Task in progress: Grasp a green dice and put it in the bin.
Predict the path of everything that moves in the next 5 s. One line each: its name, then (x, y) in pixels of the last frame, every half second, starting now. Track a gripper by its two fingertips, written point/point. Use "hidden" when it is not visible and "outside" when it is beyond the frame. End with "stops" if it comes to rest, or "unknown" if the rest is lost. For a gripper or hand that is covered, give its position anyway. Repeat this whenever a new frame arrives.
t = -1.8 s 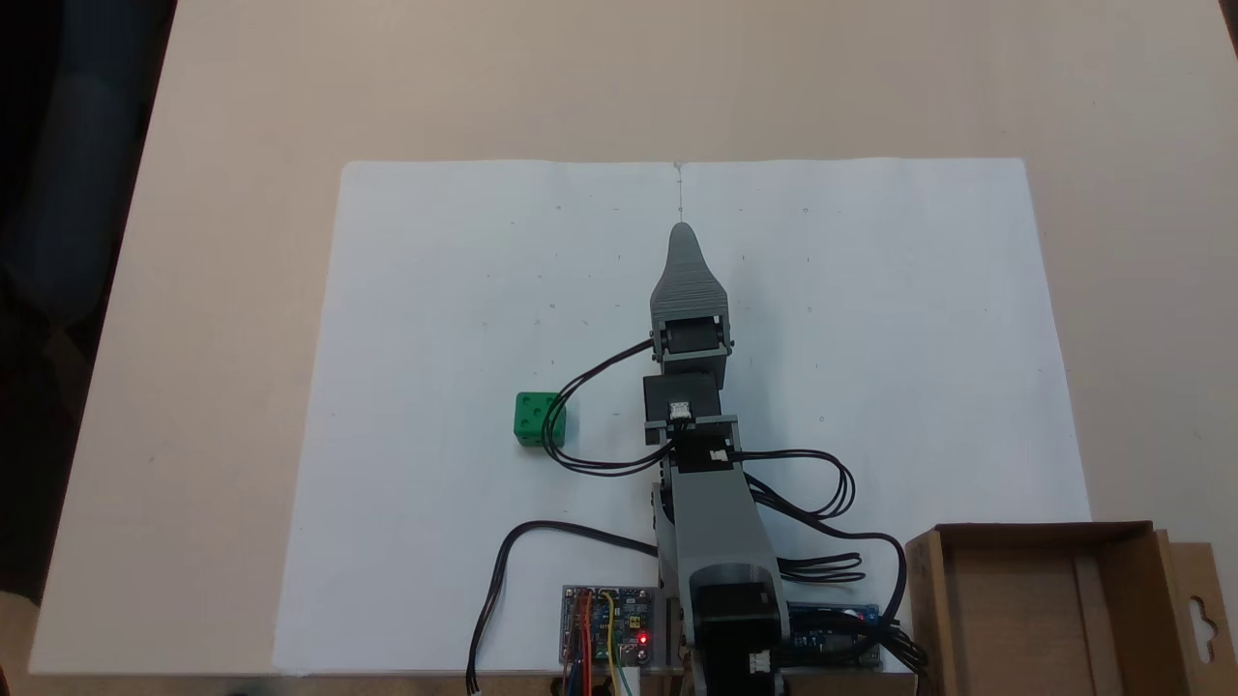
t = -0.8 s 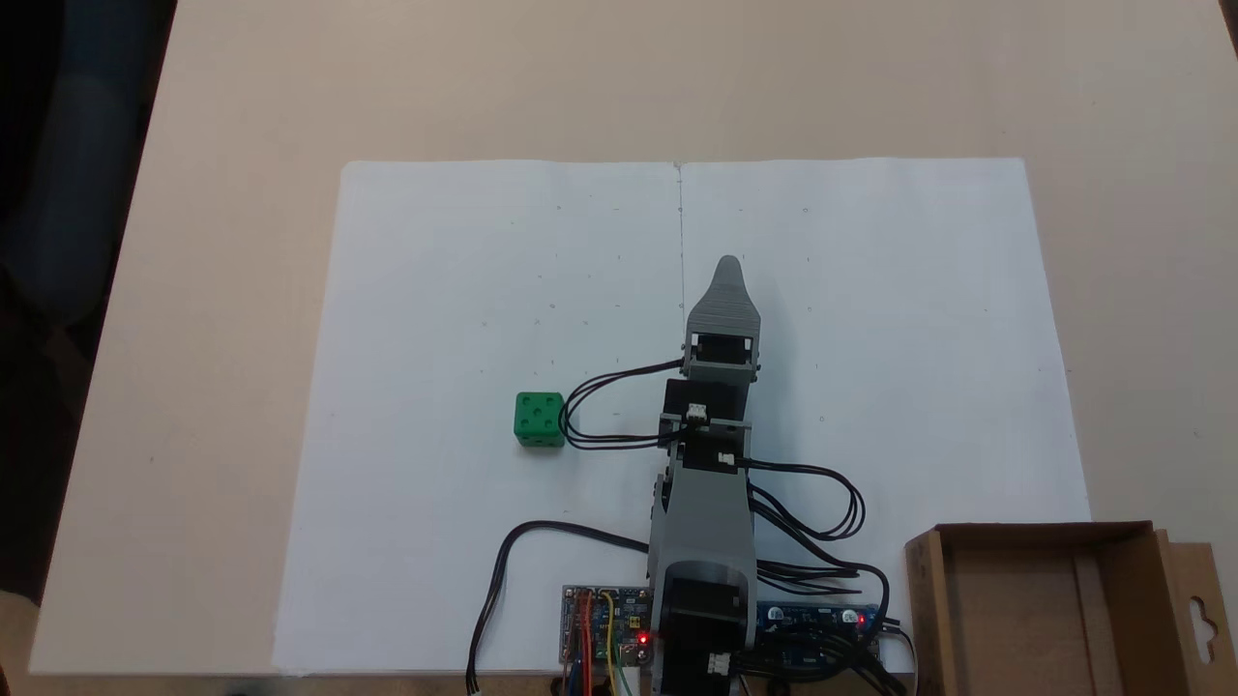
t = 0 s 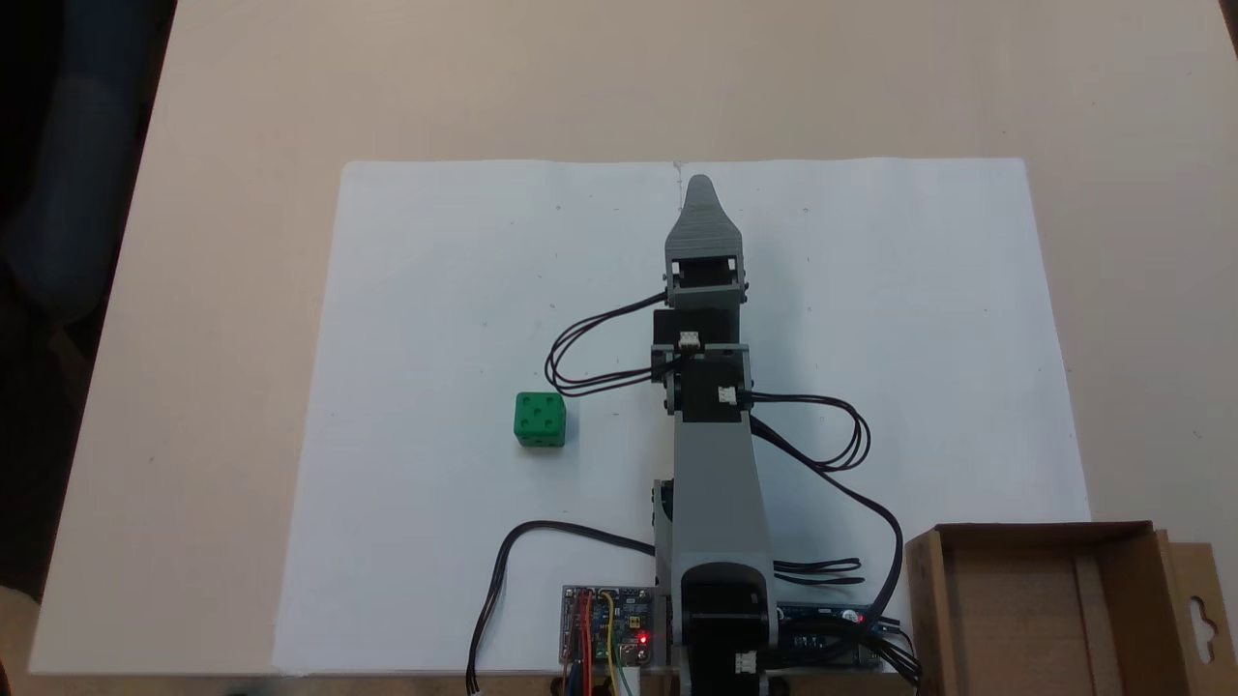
grey robot gripper: (700, 176)/(700, 193) (642, 221)/(646, 239) (628, 239)/(633, 261) (614, 254)/(620, 288) (565, 301)/(575, 347) (542, 339)/(554, 397) (540, 366)/(553, 428) (539, 377)/(550, 439) (537, 384)/(546, 447) (536, 391)/(542, 454) (537, 395)/(545, 461)

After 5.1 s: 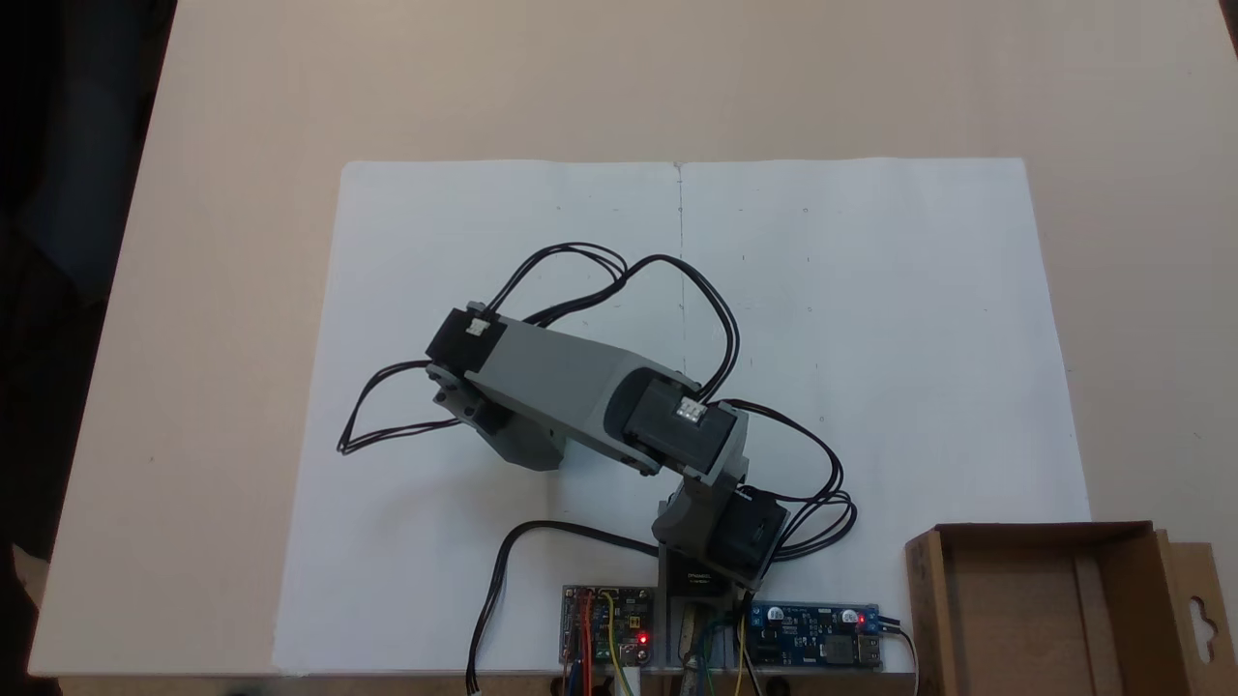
grey robot gripper: (538, 396)/(545, 462) (537, 398)/(542, 463) (537, 399)/(541, 466) (540, 402)/(546, 470) (544, 406)/(551, 474) (543, 406)/(550, 473) (540, 407)/(543, 471) (540, 410)/(540, 468) (541, 418)/(543, 468) (546, 412)/(548, 460) (631, 322)/(633, 370)

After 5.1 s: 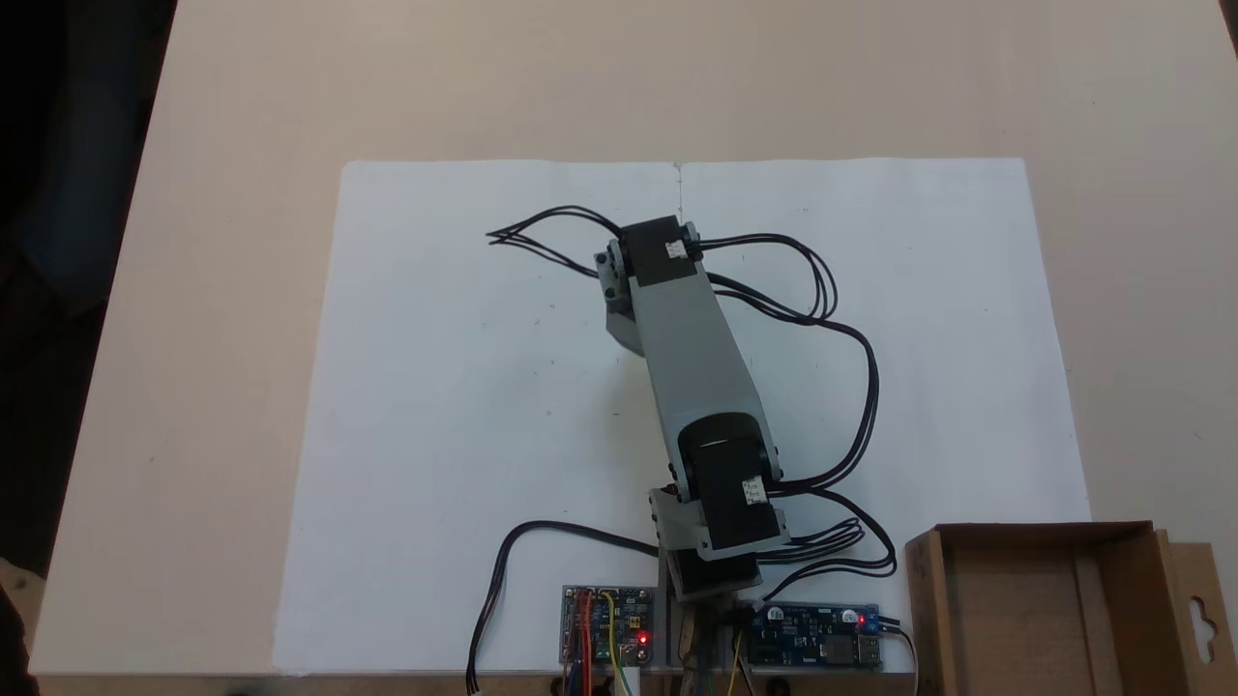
grey robot gripper: (652, 300)/(654, 348) (849, 275)/(824, 309) (1095, 365)/(1046, 383) (1134, 518)/(1083, 518) (1161, 507)/(1097, 509) (1189, 495)/(1112, 500) (1217, 483)/(1126, 491) (1043, 332)/(985, 354) (869, 180)/(845, 216) (752, 117)/(749, 156) (722, 186)/(720, 211)

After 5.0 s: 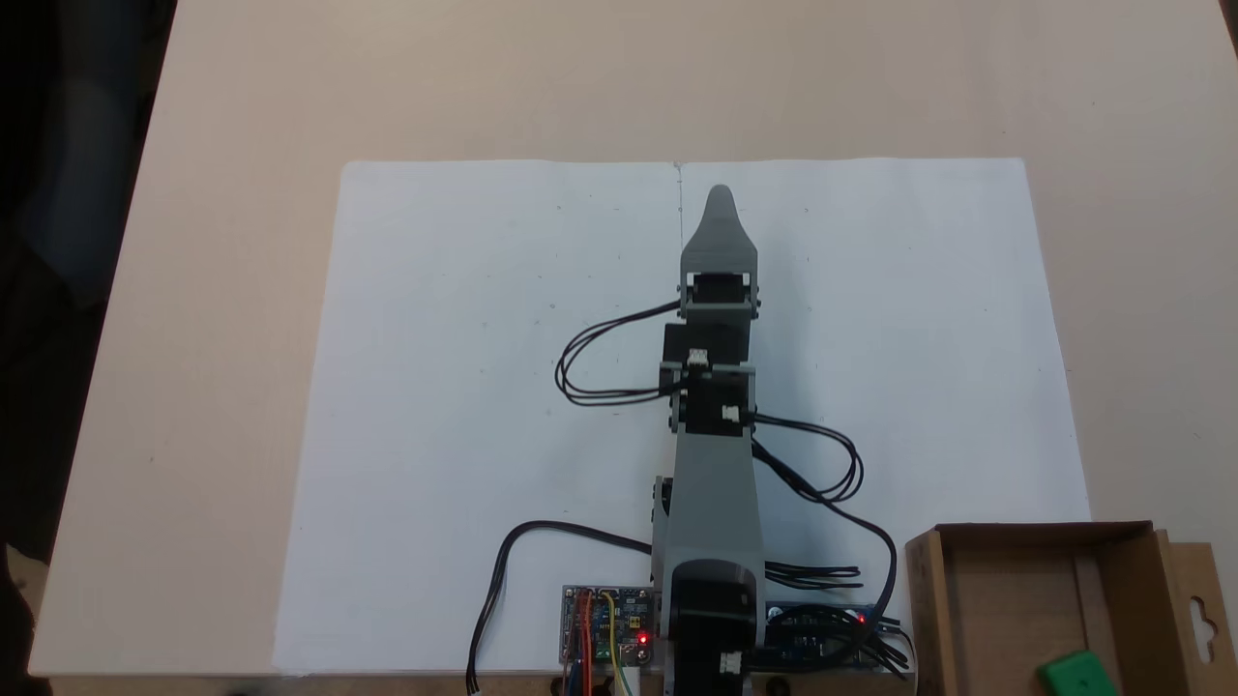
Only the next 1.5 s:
grey robot gripper: (722, 186)/(720, 211) (716, 226)/(714, 246) (720, 211)/(718, 234) (729, 211)/(727, 234)

